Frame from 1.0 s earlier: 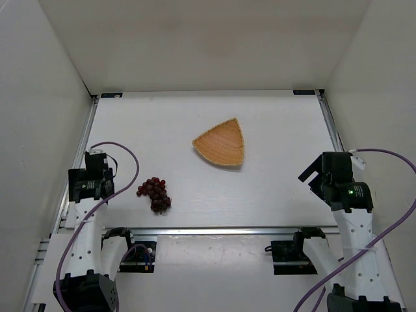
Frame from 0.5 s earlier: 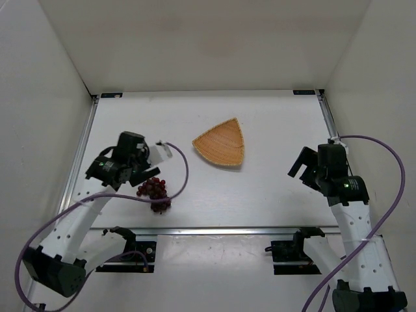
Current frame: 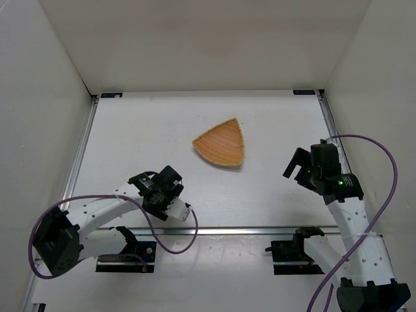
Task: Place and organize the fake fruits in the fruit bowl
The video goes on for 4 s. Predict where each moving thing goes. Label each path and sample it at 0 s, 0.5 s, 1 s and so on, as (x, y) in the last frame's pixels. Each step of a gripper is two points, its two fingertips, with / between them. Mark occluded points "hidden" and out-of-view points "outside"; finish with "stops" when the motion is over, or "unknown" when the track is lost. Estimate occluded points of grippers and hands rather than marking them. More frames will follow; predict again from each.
dark red grape bunch: hidden hidden (192, 154) (219, 132) (219, 151) stops
robot's left gripper: (163, 183)/(151, 203) (166, 186)/(163, 195) (187, 131)/(190, 140) (218, 123)/(222, 131) (216, 117)/(227, 134) (99, 102)/(126, 107) (77, 193)/(103, 188) (78, 194)/(104, 189) unknown
robot's right gripper: (285, 172)/(308, 183) (285, 174)/(307, 185) (283, 175)/(305, 185) (281, 174)/(303, 184) (281, 174)/(303, 184) (282, 170)/(304, 180) (278, 170)/(299, 181) (276, 172)/(297, 183) unknown

